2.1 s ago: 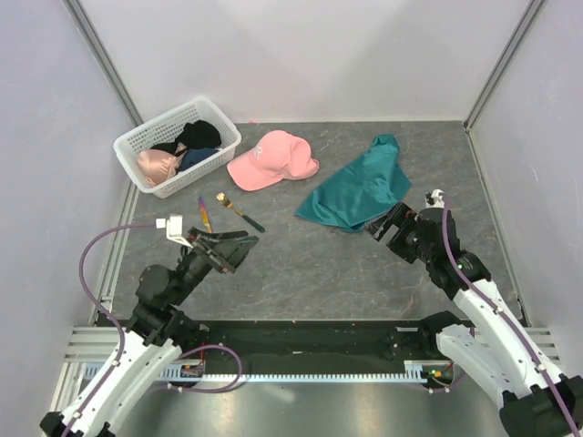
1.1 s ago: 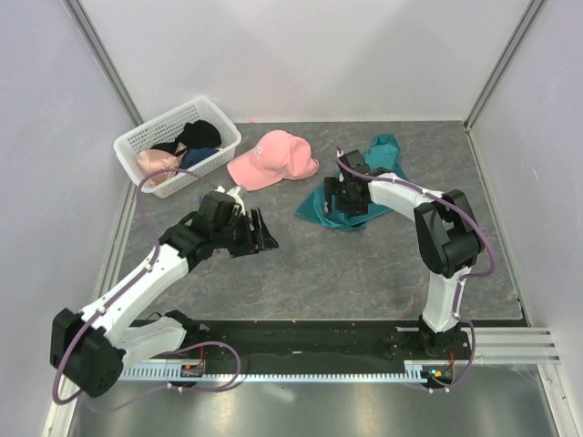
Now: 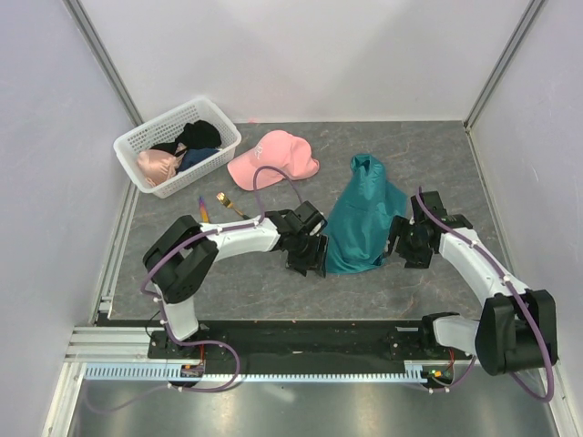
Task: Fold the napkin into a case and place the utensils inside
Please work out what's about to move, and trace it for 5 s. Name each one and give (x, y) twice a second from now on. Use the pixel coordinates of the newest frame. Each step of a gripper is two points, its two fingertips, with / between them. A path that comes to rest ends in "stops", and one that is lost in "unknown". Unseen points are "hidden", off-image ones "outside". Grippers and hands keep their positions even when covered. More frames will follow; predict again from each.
teal cloth napkin: (362, 221) (362, 221) (368, 219) (390, 226) (373, 236) (382, 143) (374, 206) (372, 225) (371, 226) stops
robot's left gripper: (307, 274)/(324, 275) (314, 267)/(323, 267) (321, 256)/(321, 256) (332, 197)/(332, 197) (339, 154)/(339, 154) (345, 99)/(345, 99) (295, 254)/(295, 254) (292, 251)/(292, 251) (279, 252)/(292, 254) (300, 247)/(308, 248) (309, 246)/(317, 246)
robot's right gripper: (382, 256)/(404, 265) (379, 261)/(392, 267) (395, 248)/(395, 248) (461, 193)/(461, 193) (434, 158)/(434, 158) (444, 126)/(444, 126) (377, 283)/(385, 289) (393, 241)/(412, 250) (389, 234)/(406, 238) (389, 239)/(389, 239) (423, 276)/(423, 276)

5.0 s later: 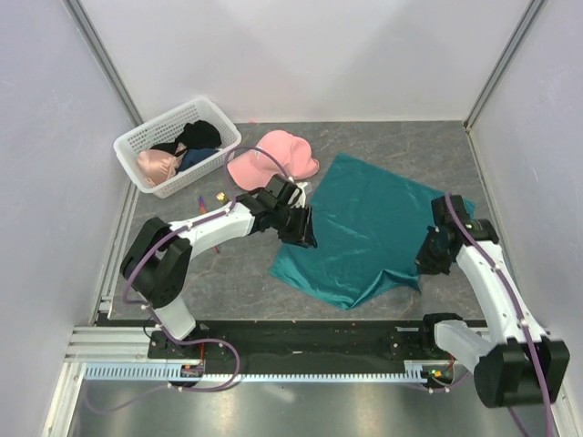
teal cloth napkin: (372, 229) (374, 234) (377, 238) (377, 236) (378, 220) (378, 203) stops
robot's left gripper: (309, 245)/(316, 246) (313, 247)/(322, 248) (309, 246)/(319, 247) (314, 242)/(323, 242) (313, 224)/(322, 223) (318, 213)/(330, 212) (311, 217)/(321, 216) (302, 233)/(312, 232) (293, 233)/(306, 232) (281, 238)/(295, 236) (285, 239)/(296, 238)
robot's right gripper: (418, 271)/(418, 271) (432, 276)/(432, 276) (424, 255)/(437, 265) (403, 225)/(415, 231) (401, 196)/(413, 202) (403, 180)/(420, 188) (449, 254)/(462, 266) (442, 275)/(448, 282) (440, 277)/(444, 282) (441, 277)/(441, 277) (440, 277)/(440, 277)

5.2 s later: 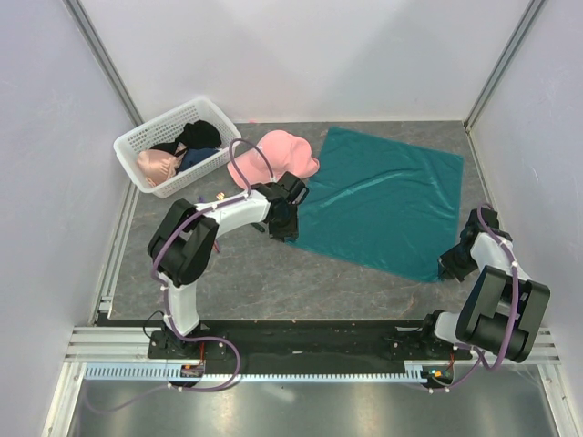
teal cloth napkin: (378, 203) (379, 202) (386, 206) (403, 215) (401, 235) (381, 238) (369, 216) (362, 209) (368, 208) (386, 194) (375, 220)
robot's left gripper: (285, 240)/(294, 239) (289, 239)/(289, 239) (296, 232)/(296, 232) (296, 203)/(296, 203) (254, 171)/(254, 171) (318, 150)/(318, 150) (317, 133)/(317, 133) (308, 160)/(308, 160) (292, 144)/(292, 144) (242, 129)/(242, 129) (248, 128)/(248, 128)
robot's right gripper: (440, 276)/(440, 276) (444, 274)/(444, 274) (465, 265)/(465, 265) (510, 221)/(510, 221) (569, 238)/(569, 238) (493, 176)/(493, 176) (450, 163)/(450, 163) (445, 180)/(445, 180) (462, 166)/(462, 166) (542, 172)/(542, 172) (515, 155)/(515, 155)

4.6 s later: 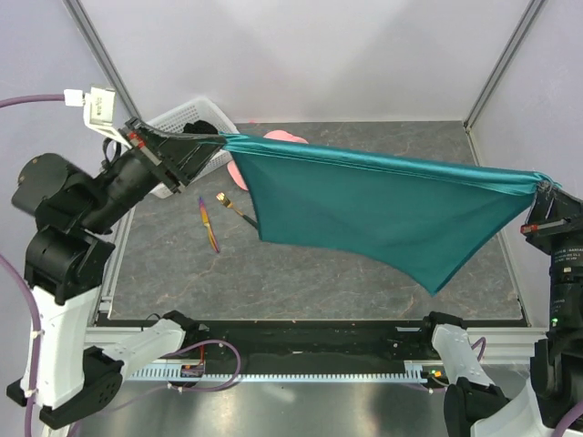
teal cloth napkin: (382, 202) (373, 228) (362, 218) (359, 217) (359, 223) (359, 228) stops
robot's left gripper: (227, 133)/(227, 133) (268, 129)/(268, 129) (290, 144)/(290, 144) (290, 171)/(290, 171) (282, 216)/(282, 216) (286, 240)/(286, 240) (285, 245)/(285, 245) (282, 254)/(282, 254) (284, 259)/(284, 259) (284, 261)/(284, 261) (276, 259)/(285, 257)
robot's right gripper: (548, 178)/(548, 178) (486, 150)/(486, 150) (436, 150)/(436, 150) (434, 166)/(434, 166) (438, 221)/(438, 221) (434, 238)/(434, 238) (436, 239)/(436, 239) (434, 241)/(434, 241) (434, 245)/(434, 245) (436, 248)/(436, 248) (434, 242)/(452, 251)

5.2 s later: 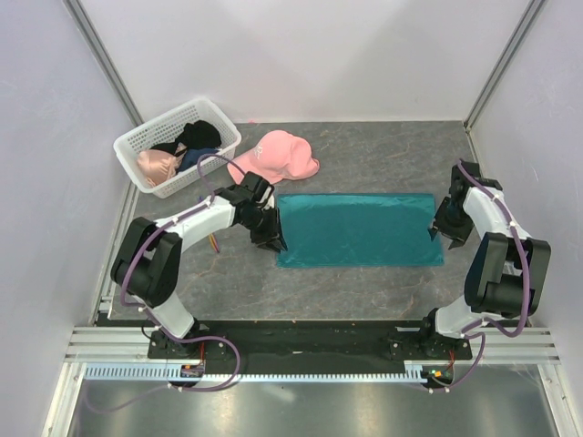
robot's left gripper: (281, 251)/(286, 249) (288, 263)/(289, 263) (295, 235)/(297, 235) (290, 206)/(290, 206) (287, 201)/(287, 201) (282, 201)/(287, 199) (289, 207)/(293, 206) (288, 214)/(293, 213) (288, 214)/(293, 213) (287, 218)/(292, 217) (289, 231)/(292, 230)
robot's right gripper: (435, 240)/(449, 247) (430, 250)/(434, 252) (431, 226)/(440, 231) (429, 202)/(430, 203) (425, 197)/(427, 198) (427, 185)/(444, 193) (431, 220)/(447, 225) (423, 222)/(437, 225) (423, 224)/(434, 225) (423, 223)/(423, 223) (427, 224)/(427, 224)

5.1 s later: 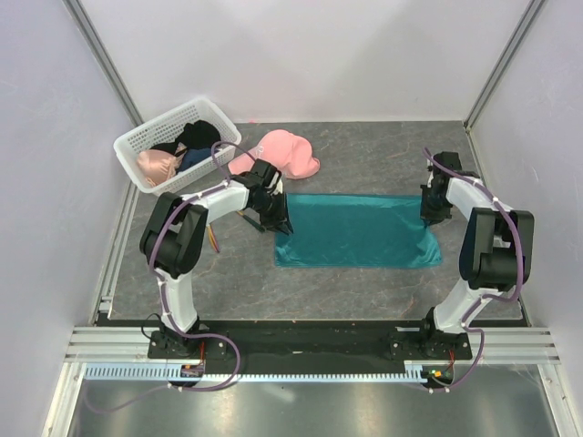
teal cloth napkin: (355, 230) (360, 229) (340, 231) (329, 234) stops
robot's right gripper: (427, 224)/(427, 224) (420, 207)/(420, 207) (368, 206)/(368, 206) (322, 215)/(322, 215) (313, 218)/(313, 218) (308, 221)/(308, 221) (300, 206)/(314, 207) (326, 221)/(339, 225) (328, 230)/(340, 234) (325, 225)/(325, 225) (292, 191)/(301, 196)

